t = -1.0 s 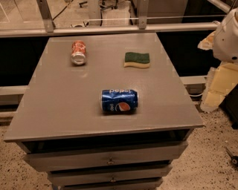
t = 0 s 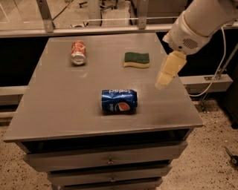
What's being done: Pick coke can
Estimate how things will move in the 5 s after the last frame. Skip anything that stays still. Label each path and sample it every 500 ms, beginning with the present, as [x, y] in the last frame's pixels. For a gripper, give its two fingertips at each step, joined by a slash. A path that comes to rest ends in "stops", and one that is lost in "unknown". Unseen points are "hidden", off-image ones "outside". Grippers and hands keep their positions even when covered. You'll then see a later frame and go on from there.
red coke can: [79, 53] [79, 53] [79, 53] [79, 53] [79, 53] [79, 53] [79, 53] [79, 53] [79, 53] [75, 52] [74, 46]
robot gripper with yellow fingers: [158, 88]/[164, 39] [146, 80]/[155, 35] [133, 72]/[145, 32] [122, 70]/[136, 32] [99, 66]/[117, 34] [78, 65]/[97, 37] [70, 64]/[89, 39] [67, 62]/[85, 41] [64, 60]/[83, 43] [67, 59]/[79, 47] [70, 55]/[79, 43]

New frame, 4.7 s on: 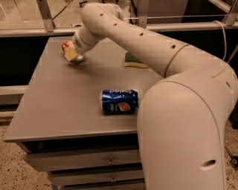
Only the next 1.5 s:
red coke can: [73, 51] [75, 44] [77, 36] [79, 31]
robot gripper with yellow fingers: [68, 59]/[77, 47] [72, 53]/[80, 41] [78, 47]/[85, 33] [83, 43]/[89, 27]

